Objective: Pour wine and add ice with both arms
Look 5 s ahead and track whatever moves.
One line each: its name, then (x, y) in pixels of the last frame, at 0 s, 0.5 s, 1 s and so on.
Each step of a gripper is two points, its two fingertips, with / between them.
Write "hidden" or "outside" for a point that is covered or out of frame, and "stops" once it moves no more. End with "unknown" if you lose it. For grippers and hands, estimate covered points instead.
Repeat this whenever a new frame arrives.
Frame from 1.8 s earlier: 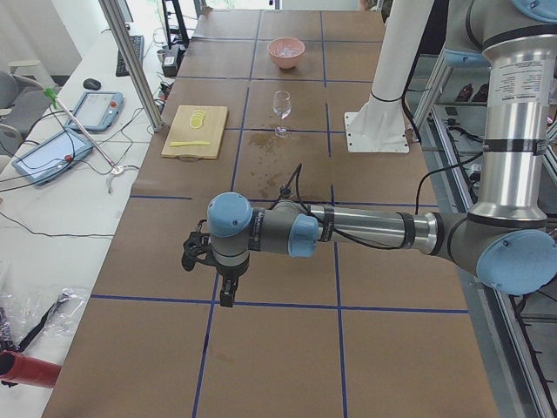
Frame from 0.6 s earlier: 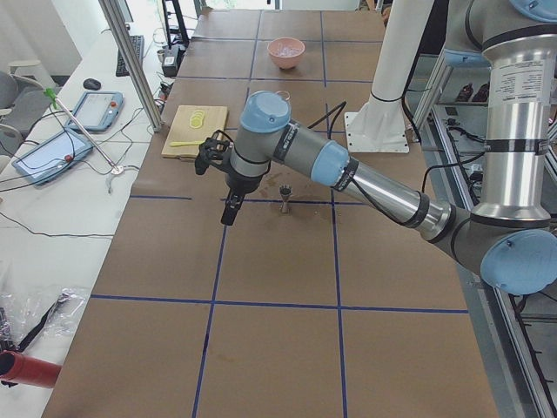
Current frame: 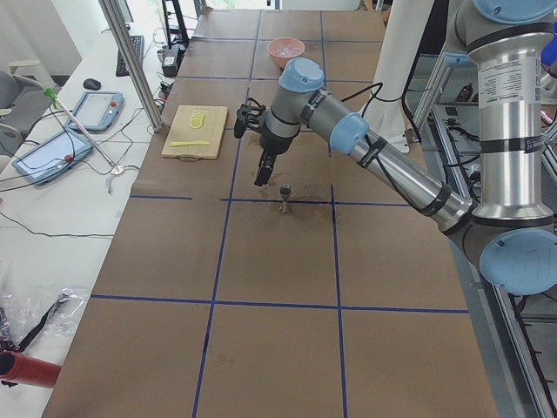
robot's left gripper: (257, 185)/(263, 161) (273, 181)/(278, 157) (288, 179)/(289, 156) (304, 184)/(302, 163) (313, 191)/(309, 171) (311, 200)/(307, 181) (303, 206)/(300, 186) (297, 207)/(295, 189) (293, 207)/(291, 190) (286, 207)/(284, 190) (282, 207)/(281, 191)

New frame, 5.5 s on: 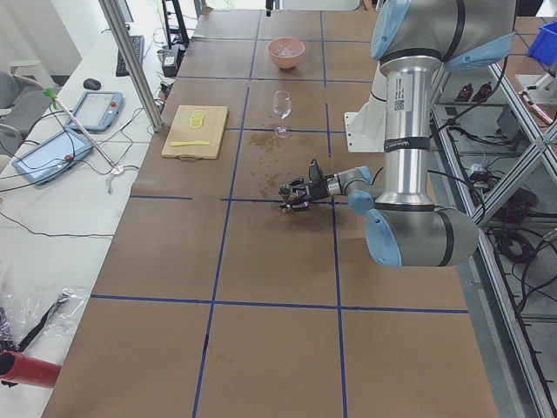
steel jigger: (285, 199) (285, 199) (282, 195) (279, 190) (275, 186) (268, 162) (263, 139) (264, 122) (264, 106) (267, 96) (273, 95)
robot's left gripper: (280, 206)/(279, 194) (278, 205)/(278, 198) (278, 204)/(277, 200) (273, 198)/(273, 194) (266, 187)/(266, 182) (259, 168)/(259, 164) (255, 144)/(255, 139) (254, 124)/(255, 120) (258, 109)/(259, 106) (260, 101)/(261, 98) (262, 100)/(264, 98)

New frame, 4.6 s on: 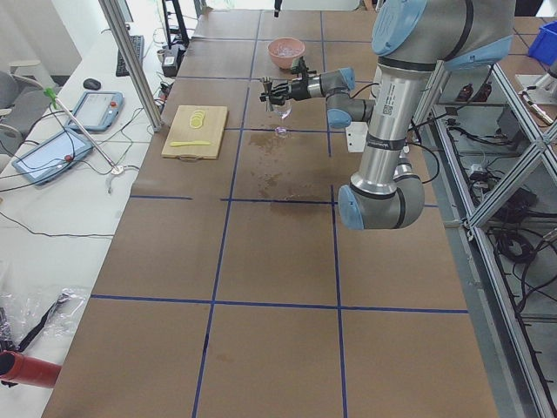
steel jigger: (268, 94) (275, 96) (282, 97) (283, 97) (282, 96) (281, 96) (279, 93) (277, 92) (277, 91) stops
robot's left gripper: (261, 100)/(262, 97) (265, 102)/(266, 99) (275, 102)/(277, 101) (276, 105)/(278, 104) (274, 102)/(276, 103) (273, 99)/(275, 101) (272, 96)/(274, 99) (270, 94)/(272, 97) (268, 92)/(269, 96) stops

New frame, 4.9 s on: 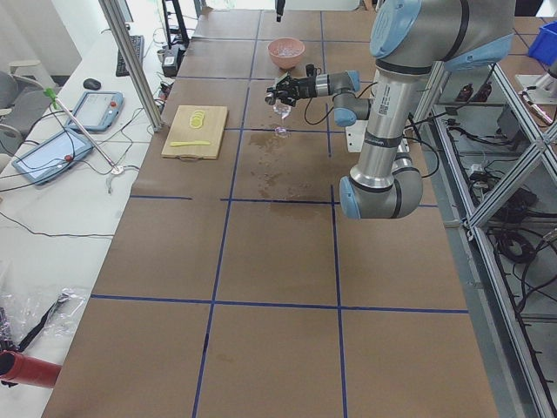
steel jigger: (275, 88) (275, 87) (276, 85) (276, 85) (274, 88) (269, 90) (261, 90) (254, 92) (253, 104) (253, 115) (253, 126)
robot's left gripper: (267, 90)/(268, 95) (267, 88)/(268, 92) (267, 89)/(269, 91) (267, 87)/(268, 87) (267, 90)/(269, 89) (261, 95)/(262, 93) (253, 94)/(255, 92) (244, 99)/(246, 97) (243, 109)/(245, 106) (245, 121)/(247, 118) (246, 132)/(248, 128)
robot's right gripper: (279, 23)/(281, 18) (279, 23)/(281, 17) (278, 23)/(280, 17) (277, 23)/(279, 17) (277, 23)/(279, 17) (278, 27)/(279, 21) (279, 32)/(280, 25) (284, 40)/(284, 32) (286, 44)/(286, 35) (287, 46)/(286, 37) (287, 49)/(287, 41)

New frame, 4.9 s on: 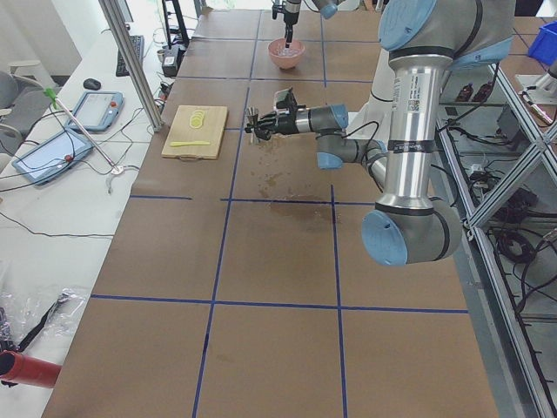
steel jigger: (253, 125) (254, 131) (254, 135) (255, 138) (255, 140) (256, 141) (255, 144) (254, 149) (254, 159) (259, 168) (267, 175)
robot's left gripper: (246, 130)/(247, 127) (246, 136)/(248, 133) (247, 140)/(248, 136) (247, 143)/(249, 140) (247, 144)/(249, 141) (247, 147)/(249, 143) (247, 147)/(249, 143) (247, 154)/(248, 150) (247, 168)/(248, 163) (254, 179)/(254, 174) (265, 185)/(265, 180)
robot's right gripper: (287, 49)/(287, 40) (287, 53)/(286, 44) (285, 55)/(284, 48) (285, 55)/(285, 48) (286, 55)/(285, 50) (286, 55)/(285, 51) (286, 53)/(286, 50) (286, 46)/(285, 44) (283, 38)/(283, 36) (282, 35)/(281, 33) (278, 33)/(278, 32)

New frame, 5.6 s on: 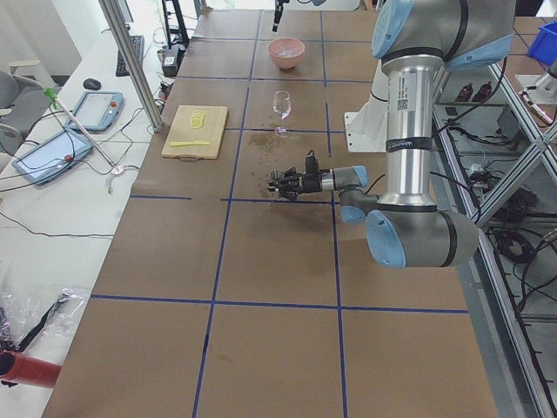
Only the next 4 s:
steel jigger: (277, 185) (280, 189) (282, 193) (284, 195) stops
robot's left gripper: (270, 191)/(270, 186) (274, 198)/(274, 194) (275, 199)/(275, 195) (276, 199)/(277, 194) (277, 200)/(277, 195) (277, 200)/(277, 193) (280, 203)/(281, 185) (282, 208)/(284, 190) (288, 207)/(290, 189)

